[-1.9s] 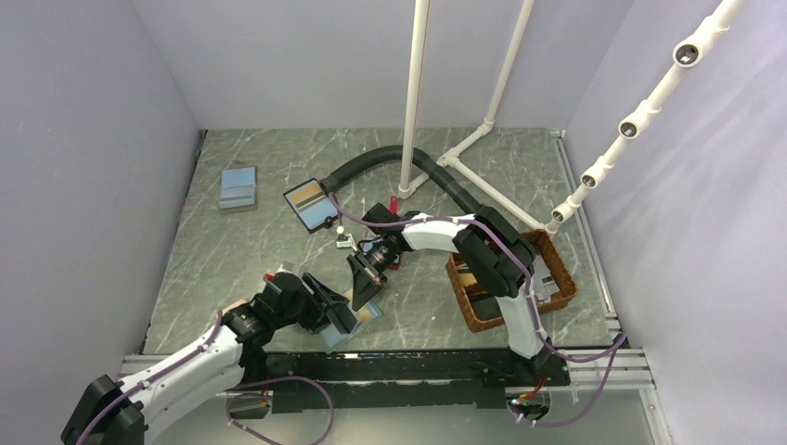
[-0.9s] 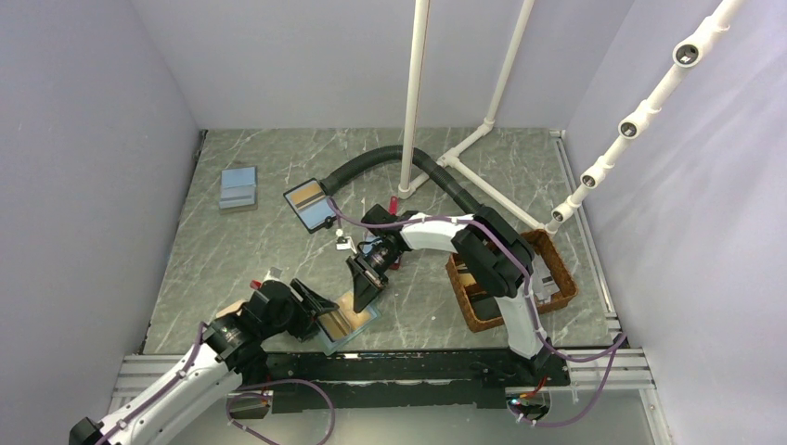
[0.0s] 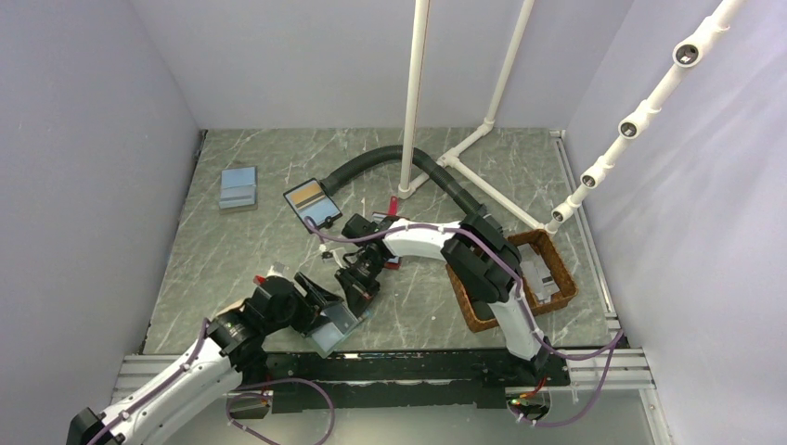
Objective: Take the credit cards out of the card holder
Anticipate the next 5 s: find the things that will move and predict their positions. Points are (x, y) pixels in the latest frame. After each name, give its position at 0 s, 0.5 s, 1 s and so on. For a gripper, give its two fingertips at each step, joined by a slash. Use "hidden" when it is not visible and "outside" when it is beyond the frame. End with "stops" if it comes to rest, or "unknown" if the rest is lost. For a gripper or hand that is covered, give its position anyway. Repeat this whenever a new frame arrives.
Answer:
light green card holder: (339, 325) (343, 312) stops
dark grey credit card: (343, 317) (349, 304) stops
robot's right gripper: (353, 320)/(353, 320) (360, 310)/(363, 308) (366, 291)/(371, 288) (360, 302)/(365, 301) (360, 301)/(365, 298) (356, 304)/(358, 304) (350, 308)/(352, 308) (345, 313)/(348, 314) (342, 312)/(346, 314) stops

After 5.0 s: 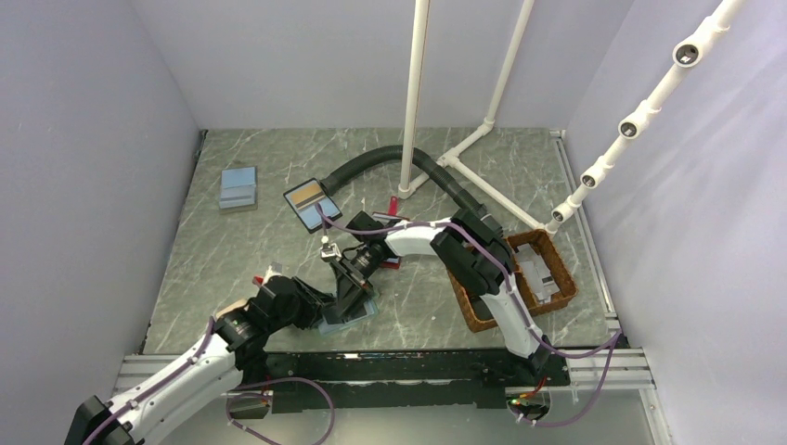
light green card holder: (343, 311) (342, 312) (346, 292) (349, 286) stops
dark grey credit card: (353, 307) (352, 309) (355, 290) (362, 286) (362, 284) (362, 282) stops
black credit card with chip: (333, 312) (327, 309) (338, 289) (344, 283) (343, 280) stops
robot's left gripper: (330, 308)/(336, 299) (328, 310)/(328, 310) (341, 289)/(341, 289) (348, 281)/(348, 281) (345, 278)/(345, 278) (347, 277)/(347, 277) (347, 275)/(347, 275) (348, 275)/(348, 275) (348, 278)/(348, 278) (346, 281)/(349, 279) (342, 284)/(343, 283)
robot's right gripper: (338, 314)/(342, 317) (343, 310)/(347, 311) (349, 282)/(351, 284) (350, 283)/(352, 284) (353, 280)/(356, 282) (353, 283)/(354, 284) (354, 282)/(354, 283) (355, 281)/(355, 282) (357, 281)/(357, 281) stops

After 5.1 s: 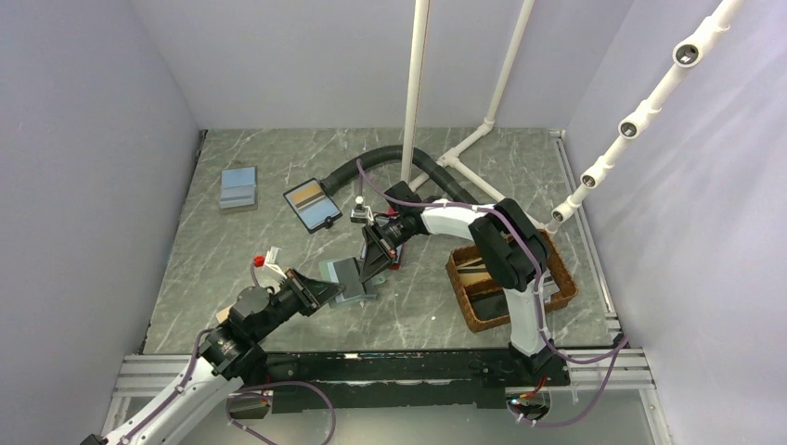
light green card holder: (347, 282) (342, 291) (338, 301) (333, 311) stops
dark grey credit card: (365, 278) (379, 274) (393, 270) (407, 267) (458, 265) (495, 266) (504, 270) (506, 268) (508, 267) (498, 299) (494, 304)
black credit card with chip: (348, 278) (346, 286) (345, 295) (343, 303) stops
robot's left gripper: (342, 285)/(342, 285) (341, 291)/(341, 291) (333, 295)/(333, 295) (312, 322)/(312, 322) (301, 315)/(309, 307) (293, 317)/(307, 302) (290, 310)/(310, 294) (291, 295)/(316, 282) (290, 283)/(321, 275) (298, 277)/(329, 270) (304, 293)/(333, 281)
robot's right gripper: (361, 279)/(361, 279) (366, 287)/(366, 287) (378, 294)/(378, 294) (415, 270)/(415, 270) (473, 265)/(473, 265) (510, 272)/(510, 272) (516, 274)/(516, 274) (519, 270)/(519, 270) (519, 266)/(519, 266) (513, 292)/(514, 284) (469, 271)/(470, 261)

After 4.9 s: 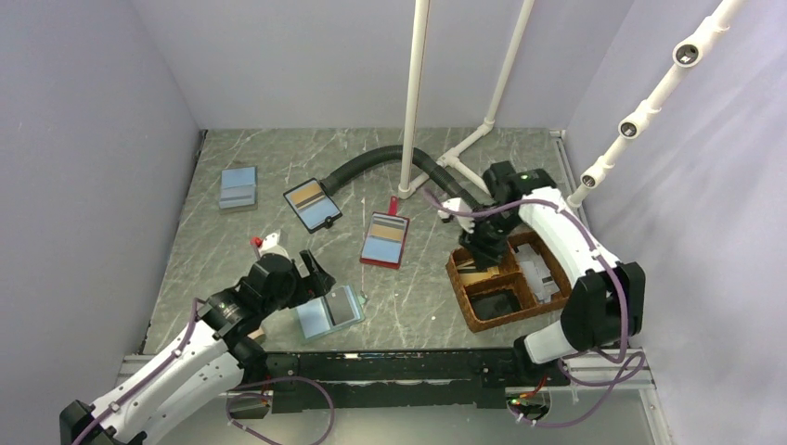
black credit card with chip: (338, 306) (338, 306) (338, 306) (338, 306) (338, 306) (338, 306) (338, 306) (338, 306) (336, 307) (330, 306) (321, 307)
robot's left gripper: (304, 290)/(333, 279) (317, 308)/(337, 296) (313, 312)/(336, 296) (314, 306)/(338, 290) (318, 308)/(331, 297) (321, 312)/(331, 303) (322, 312)/(331, 305) (324, 313)/(331, 306) (326, 310)/(326, 310) (320, 308)/(320, 308) (311, 310)/(311, 310)
robot's right gripper: (477, 270)/(478, 261) (405, 289)/(406, 281) (380, 285)/(381, 278) (367, 292)/(370, 286) (358, 290)/(360, 289) (347, 298)/(348, 298) stops

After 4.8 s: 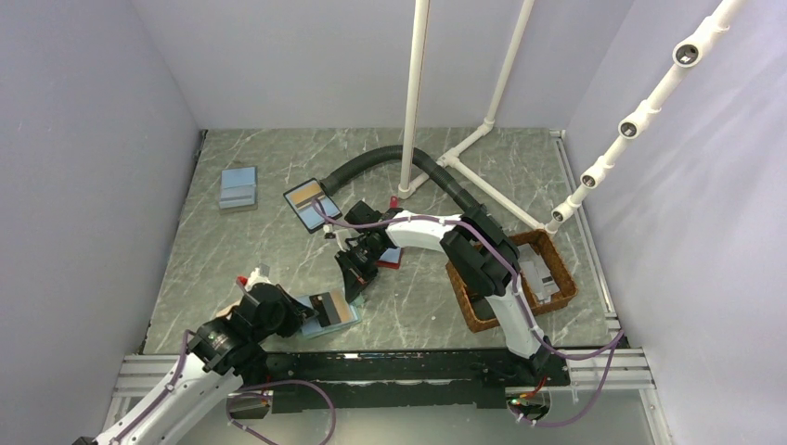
black credit card with chip: (325, 309) (312, 303) (334, 280) (365, 251) (388, 231) (392, 230) (425, 245) (472, 258) (502, 290) (495, 303) (494, 304)
robot's left gripper: (315, 311)/(315, 311) (303, 307)/(303, 307) (323, 273)/(323, 273) (368, 246)/(368, 246) (379, 234)/(379, 234) (381, 232)/(381, 233) (340, 252)/(358, 252) (315, 280)/(339, 273) (314, 289)/(340, 281) (318, 297)/(343, 286) (323, 315)/(339, 303)
robot's right gripper: (349, 300)/(349, 300) (352, 298)/(352, 298) (376, 254)/(377, 246) (395, 247)/(396, 242) (398, 239)/(399, 234) (399, 233)/(399, 233) (431, 248)/(431, 248) (480, 261)/(480, 261) (506, 286)/(506, 286) (503, 283)/(503, 270) (403, 294)/(403, 289)

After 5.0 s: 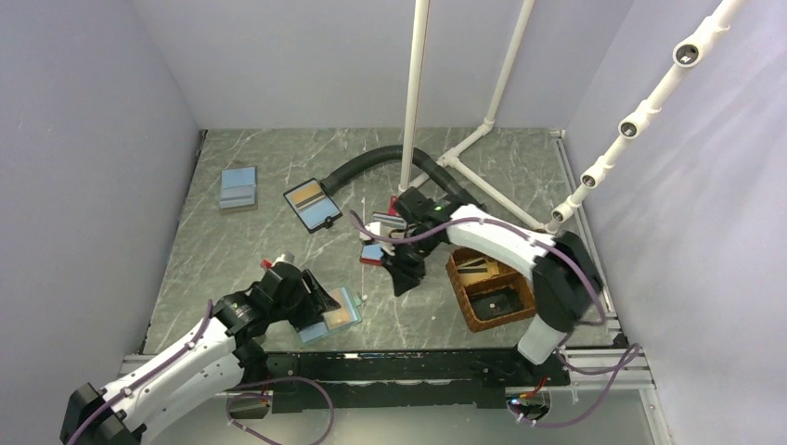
robot's left gripper: (323, 317)/(338, 305) (320, 322)/(336, 310) (323, 323)/(338, 310) (326, 321)/(342, 306) (325, 321)/(339, 303) (326, 315)/(338, 296) (318, 313)/(329, 291) (306, 317)/(318, 294) (299, 322)/(311, 299) (301, 316)/(310, 300) (302, 314)/(309, 303)
robot's right gripper: (396, 294)/(396, 290) (351, 309)/(352, 308) (348, 314)/(350, 312) (347, 311)/(351, 309) (343, 314)/(345, 314) (340, 308)/(342, 308) (334, 311)/(337, 311) (322, 311)/(324, 311) (330, 311)/(334, 310) (328, 311)/(334, 307) (331, 305)/(336, 301)

